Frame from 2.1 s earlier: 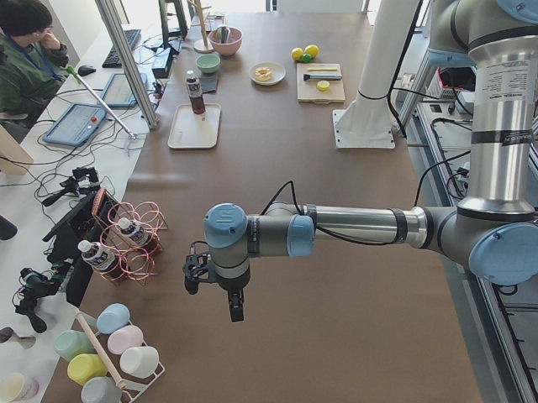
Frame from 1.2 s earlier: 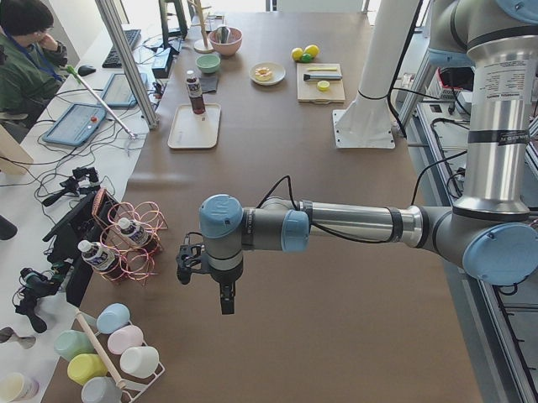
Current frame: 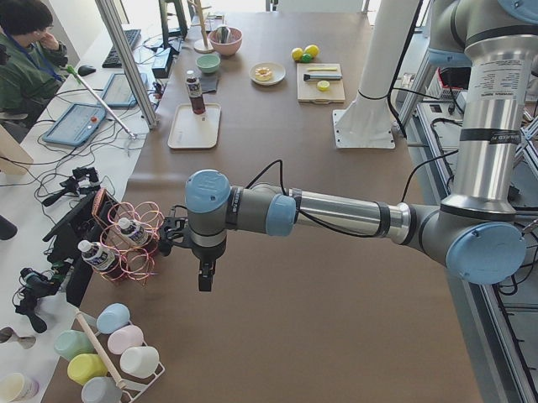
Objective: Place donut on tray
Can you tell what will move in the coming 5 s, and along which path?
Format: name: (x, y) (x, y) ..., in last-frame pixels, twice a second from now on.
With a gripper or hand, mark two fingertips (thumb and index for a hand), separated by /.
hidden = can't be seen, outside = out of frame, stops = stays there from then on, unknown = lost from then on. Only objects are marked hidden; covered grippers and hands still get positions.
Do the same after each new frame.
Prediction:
hand (person's left) on the right: (41, 37)/(45, 32) (41, 37)/(45, 32) (41, 37)/(45, 32) (41, 37)/(45, 32) (44, 36)/(47, 31) (45, 34)/(48, 29) (46, 32)/(49, 26) (46, 29)/(50, 24) (46, 29)/(50, 24) (43, 28)/(46, 22) (40, 26)/(42, 20)
robot's left gripper: (207, 287)/(211, 256) (203, 287)/(208, 255) (193, 281)/(204, 250) (189, 284)/(202, 255) (184, 247)/(194, 218) (185, 199)/(192, 174) (198, 166)/(203, 144) (204, 158)/(208, 136) (204, 157)/(208, 135) stops
robot's right gripper: (273, 13)/(271, 7) (273, 13)/(270, 7) (272, 13)/(269, 6) (271, 12)/(267, 6) (264, 17)/(262, 11) (254, 33)/(254, 27) (254, 56)/(256, 51) (257, 68)/(259, 62) (263, 66)/(264, 61) (265, 66)/(266, 63) (264, 67)/(264, 65)

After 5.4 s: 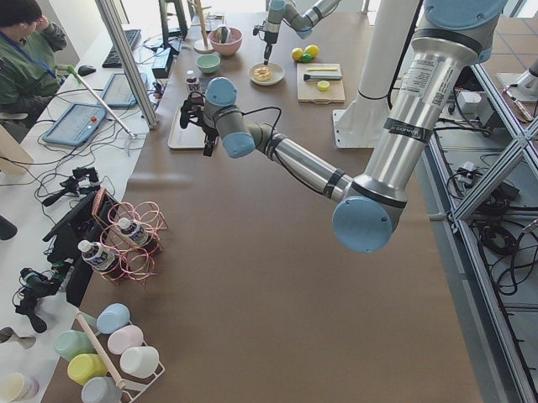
glazed donut: (263, 73) (258, 73) (254, 72) (251, 77) (253, 92) (254, 100) hidden hidden hidden hidden hidden
round cream plate: (267, 74) (263, 74) (259, 73) (256, 78) (258, 93) (260, 104) (260, 111) (259, 115) (255, 118) stops
hand (person's left) on the right: (38, 24)/(39, 18) (31, 21)/(32, 15) (24, 18)/(24, 12) (29, 22)/(30, 16) (61, 42)/(67, 37) (79, 54)/(87, 49) outside outside outside outside outside
robot's left gripper: (206, 153)/(210, 131) (206, 151)/(211, 129) (208, 144)/(211, 122) (223, 132)/(225, 111) (227, 131)/(229, 110) (233, 135)/(234, 114) (241, 139)/(242, 119) (248, 138)/(249, 127) (253, 138)/(254, 127) (255, 134)/(255, 133) (254, 135)/(254, 134)
robot's right gripper: (264, 67)/(265, 67) (265, 67)/(265, 67) (263, 65)/(263, 65) (250, 71)/(251, 71) (252, 87)/(253, 87) (264, 100)/(264, 100) (265, 104)/(265, 104) (264, 104)/(264, 104) stops

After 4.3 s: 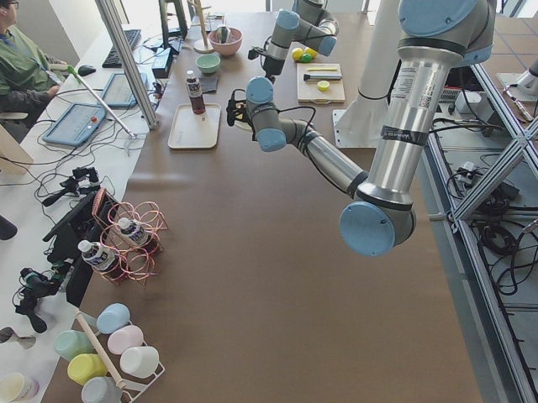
glazed donut: hidden hidden hidden hidden hidden (196, 125) (182, 128) (178, 125) (185, 126) (190, 127) hidden
round cream plate: (253, 120) (253, 120) (252, 120) (250, 121) (225, 123) (201, 126) (188, 129) (183, 126) (191, 128) (196, 128) (197, 128)
robot's left gripper: (254, 135)/(255, 132) (254, 135)/(254, 134) (254, 135)/(254, 134) (250, 134)/(250, 133) (232, 134)/(232, 133) (208, 140)/(208, 139) (195, 140)/(195, 139) (203, 138)/(203, 137) (206, 140)/(204, 136) (202, 146)/(196, 130) (198, 158)/(196, 140)
robot's right gripper: (260, 103)/(261, 103) (260, 103)/(261, 102) (260, 99)/(264, 96) (258, 92)/(264, 89) (251, 87)/(259, 84) (248, 78)/(256, 75) (247, 77)/(255, 74) (247, 76)/(255, 73) (248, 76)/(256, 73) (248, 76)/(256, 73) (242, 71)/(249, 65)

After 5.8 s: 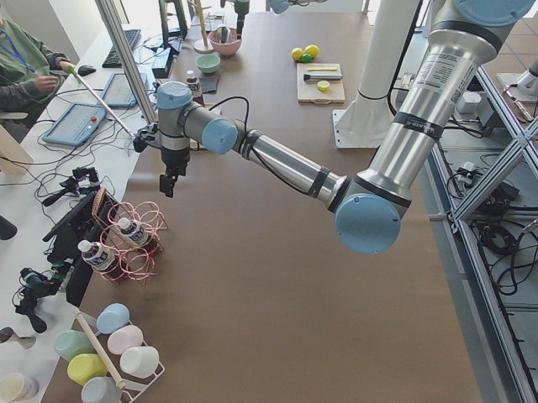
hand (person's right) on the left: (53, 76)/(58, 81) (67, 70)/(74, 77) (71, 68)/(79, 77) stops
hand (person's left) on the right: (67, 67)/(75, 66) (69, 66)/(77, 65) (71, 65)/(78, 63) (72, 64)/(79, 61) (73, 63)/(79, 60) (73, 63)/(80, 60) (75, 60)/(82, 56) (78, 55)/(86, 51) stops
robot's left gripper: (170, 196)/(181, 176) (158, 230)/(175, 207) (191, 288)/(204, 259) (204, 298)/(215, 267) (195, 300)/(209, 270) (207, 315)/(218, 283) (212, 309)/(220, 277) (211, 307)/(219, 274) stops
robot's right gripper: (238, 42)/(240, 32) (253, 11)/(251, 2) (273, 3)/outside (275, 2)/outside stops

